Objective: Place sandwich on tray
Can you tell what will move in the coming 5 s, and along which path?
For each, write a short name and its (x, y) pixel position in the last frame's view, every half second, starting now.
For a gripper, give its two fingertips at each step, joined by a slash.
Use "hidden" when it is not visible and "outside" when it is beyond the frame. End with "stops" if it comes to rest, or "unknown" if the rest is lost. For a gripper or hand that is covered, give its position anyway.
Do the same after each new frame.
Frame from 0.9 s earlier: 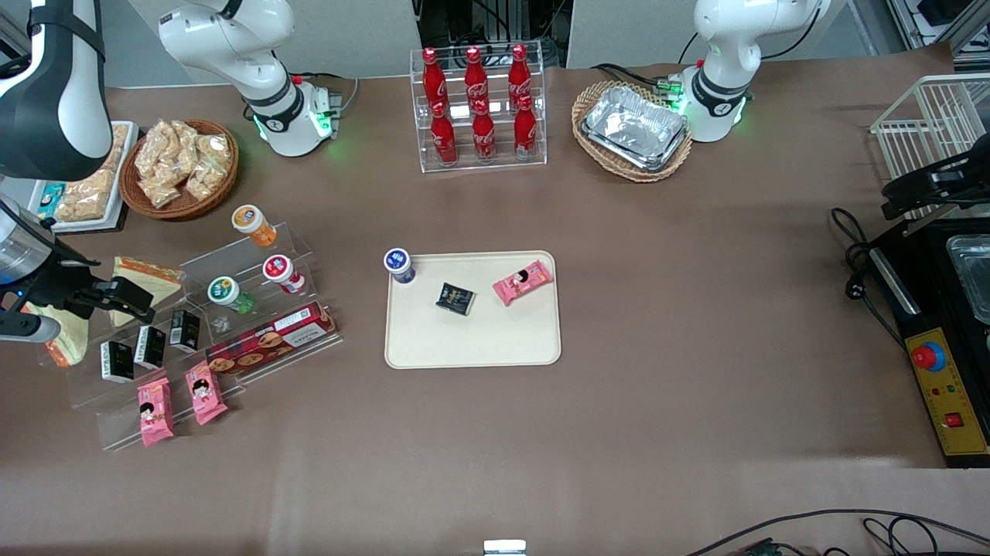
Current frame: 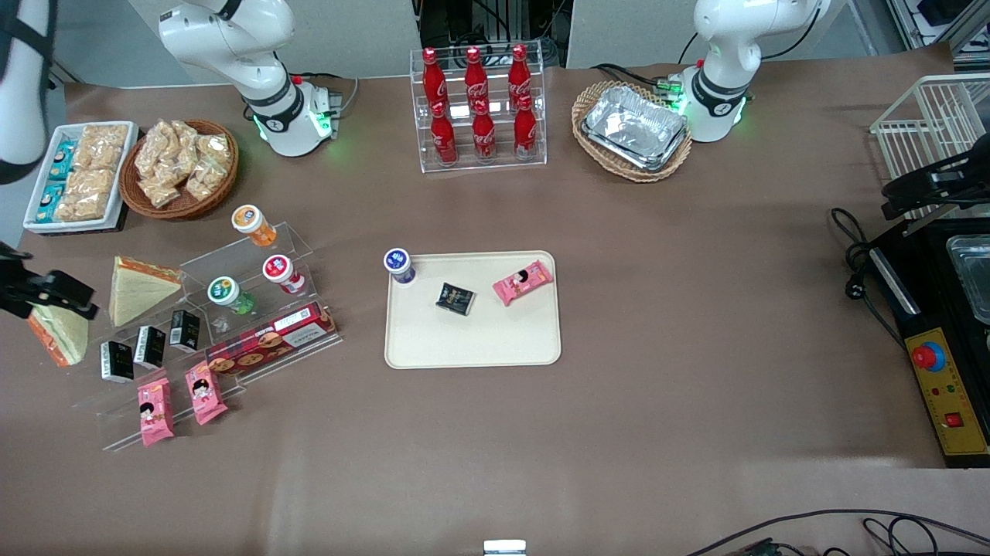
triangular sandwich: (57, 326) (57, 326) (57, 326) (57, 326) (57, 326) (60, 330) (37, 326) (95, 324) (245, 313) (381, 320) (441, 335)
robot gripper: (96, 290)/(94, 315) (27, 277)/(24, 286) (11, 281)/(8, 289) (46, 291)/(36, 299) (73, 295)/(19, 311) (64, 306)/(22, 312) (34, 302)/(10, 308) (92, 296)/(77, 301) (251, 284)/(235, 288) (401, 306)/(384, 300) (455, 334)/(446, 321)

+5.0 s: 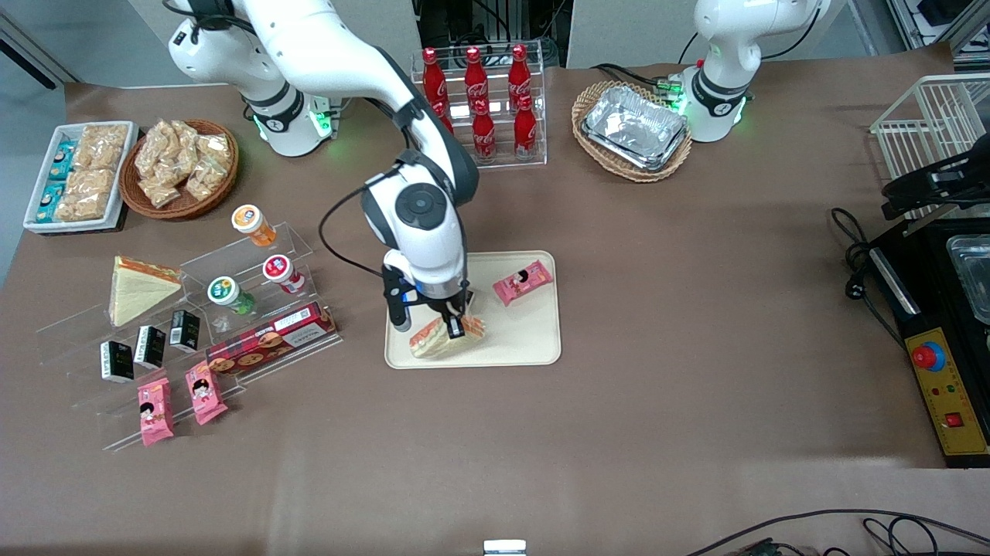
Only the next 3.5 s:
triangular sandwich: (445, 337) (452, 343) (458, 350) (463, 349) (463, 338) stops
robot gripper: (458, 337)/(450, 323) (462, 344)/(455, 329) (466, 352)/(461, 334) (470, 356)/(464, 335) (472, 352)/(464, 325) (416, 342)/(406, 319) (302, 324)/(291, 318) (207, 309)/(195, 317)

